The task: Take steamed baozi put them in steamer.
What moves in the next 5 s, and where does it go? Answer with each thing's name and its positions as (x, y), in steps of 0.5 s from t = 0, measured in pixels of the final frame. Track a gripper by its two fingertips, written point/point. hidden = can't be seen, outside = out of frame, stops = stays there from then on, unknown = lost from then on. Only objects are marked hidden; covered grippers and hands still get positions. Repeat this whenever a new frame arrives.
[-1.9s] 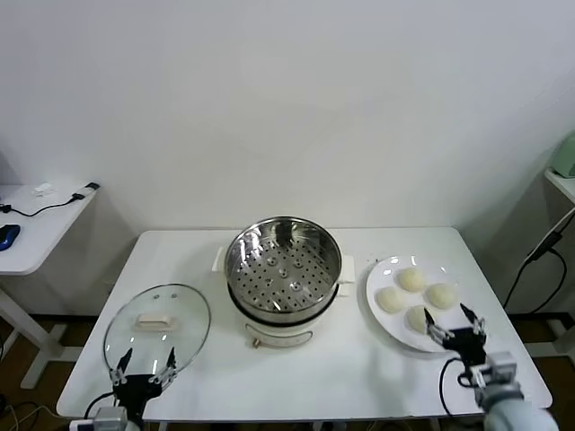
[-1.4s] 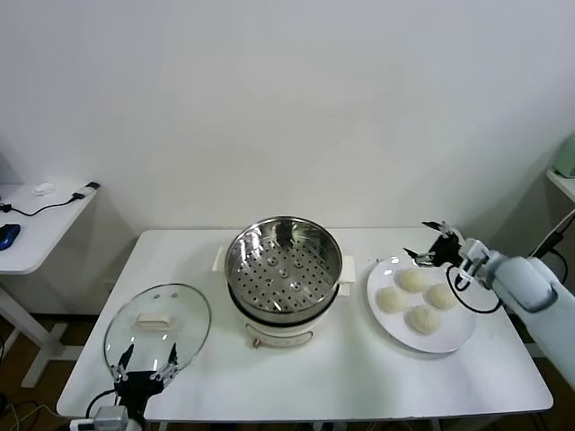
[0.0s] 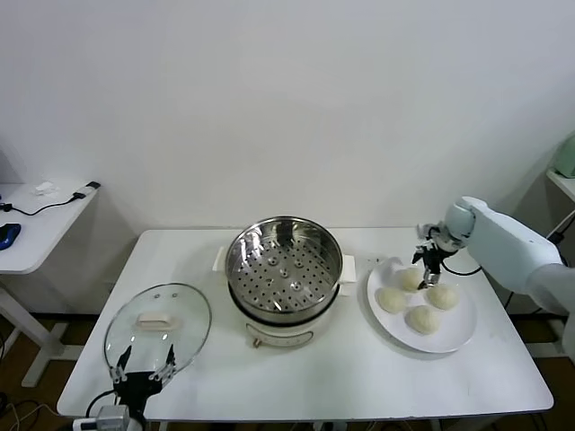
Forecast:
white baozi: (412, 279) (411, 278) (399, 253) (338, 223) (294, 238) (290, 245) stops
robot's left gripper: (129, 347)/(169, 345) (129, 348)/(170, 346) (132, 347)/(173, 345) (136, 344)/(177, 343) (138, 343)/(179, 343) (138, 344)/(178, 343) (136, 342)/(177, 341) (137, 340)/(178, 339) (137, 335)/(179, 335) (137, 339)/(177, 338) (135, 341)/(175, 340)
robot's right gripper: (416, 263)/(420, 289) (416, 267)/(419, 288) (400, 235)/(406, 256) (311, 210)/(329, 231) (282, 236)/(307, 246) (280, 239)/(304, 247) (274, 237)/(303, 247) (283, 216)/(313, 232) (371, 213)/(389, 241) (400, 262)/(408, 292) (397, 280)/(402, 309)

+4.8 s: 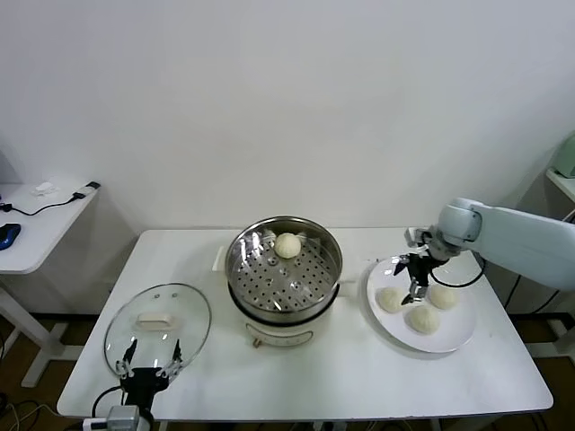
white baozi: (391, 299) (391, 299) (392, 295) (374, 244) (303, 219) (266, 251) (258, 262) (254, 266) stops
robot's right gripper: (399, 276)/(404, 305) (396, 284)/(400, 312) (397, 283)/(400, 304) (381, 218)/(385, 239) (300, 211)/(303, 234) (269, 243)/(271, 265) (261, 253)/(261, 278) (271, 234)/(275, 265) (372, 229)/(383, 260) (434, 288)/(445, 321) (437, 302)/(443, 334)

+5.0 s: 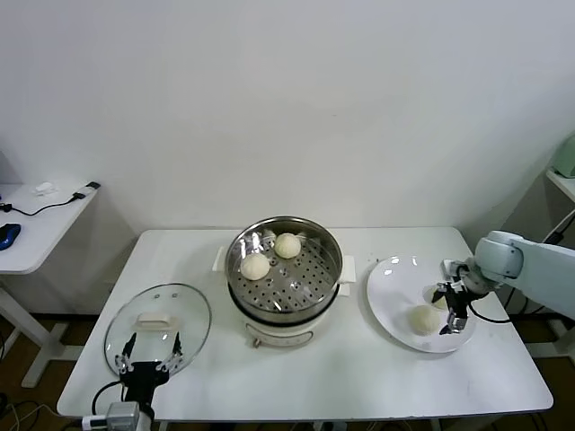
white baozi: (423, 319) (423, 319) (422, 310) (367, 234) (300, 260) (283, 294) (280, 297) stops
robot's right gripper: (437, 302)/(443, 334) (426, 305)/(429, 334) (423, 299)/(428, 322) (359, 225)/(374, 247) (287, 254)/(314, 268) (269, 291)/(298, 297) (262, 295)/(297, 302) (280, 258)/(316, 271) (384, 219)/(408, 246) (444, 254)/(457, 284) (453, 276)/(461, 304)

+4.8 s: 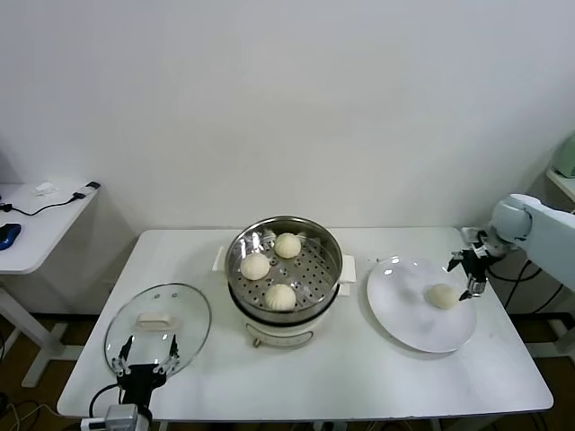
white baozi: (442, 296) (442, 296) (440, 295) (439, 271) (375, 234) (321, 244) (311, 264) (311, 268) stops
robot's left gripper: (130, 337)/(172, 335) (133, 338)/(174, 337) (133, 339)/(174, 337) (135, 335)/(176, 334) (141, 328)/(182, 327) (138, 327)/(179, 326) (137, 328)/(178, 327) (136, 327)/(177, 326) (134, 327)/(175, 326) (128, 321)/(170, 320) (123, 314)/(165, 314)
robot's right gripper: (453, 270)/(463, 299) (448, 278)/(454, 306) (443, 282)/(448, 307) (444, 269)/(449, 291) (380, 219)/(386, 244) (318, 229)/(323, 255) (312, 253)/(315, 277) (314, 253)/(317, 281) (304, 234)/(305, 264) (328, 156)/(309, 180) (415, 186)/(386, 199)

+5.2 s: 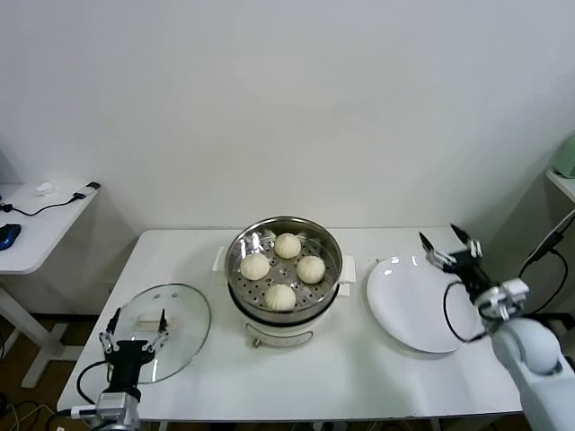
glass lid with white handle: (157, 333) (157, 333) (157, 333) (157, 333) (157, 333) (154, 330) (147, 321) (162, 302) (193, 276) (235, 260) (273, 261)
robot's left gripper: (119, 310)/(162, 311) (102, 309)/(141, 317) (127, 322)/(147, 338) (136, 312)/(151, 329) (138, 302)/(150, 318) (143, 309)/(147, 317) (142, 309)/(143, 310) (113, 275)/(115, 277) (146, 237)/(147, 239) (213, 232)/(214, 234) (261, 229)/(262, 231)
robot's right gripper: (449, 219)/(417, 227) (474, 295)/(440, 296) (478, 322)/(443, 321) (481, 332)/(445, 329) (481, 336)/(445, 334) (481, 337)/(445, 334) (480, 338)/(444, 336) (482, 335)/(446, 333) (477, 329)/(440, 328) stops

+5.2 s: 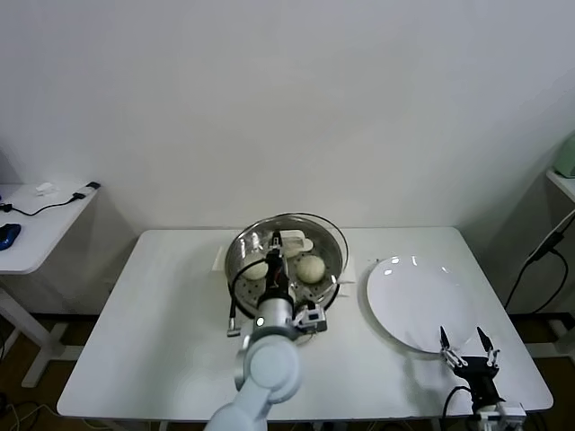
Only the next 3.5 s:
robot's left gripper: (272, 230)/(273, 232) (273, 236)/(274, 238) (272, 237)/(272, 239) (273, 238)/(274, 247) (271, 235)/(281, 259) (217, 237)/(255, 255) (151, 267)/(190, 270) (139, 300)/(176, 300)
robot's right gripper: (478, 328)/(441, 326) (479, 328)/(442, 326) (480, 328)/(442, 326) (476, 327)/(439, 326) (472, 325)/(435, 324) (470, 322)/(433, 319) stops

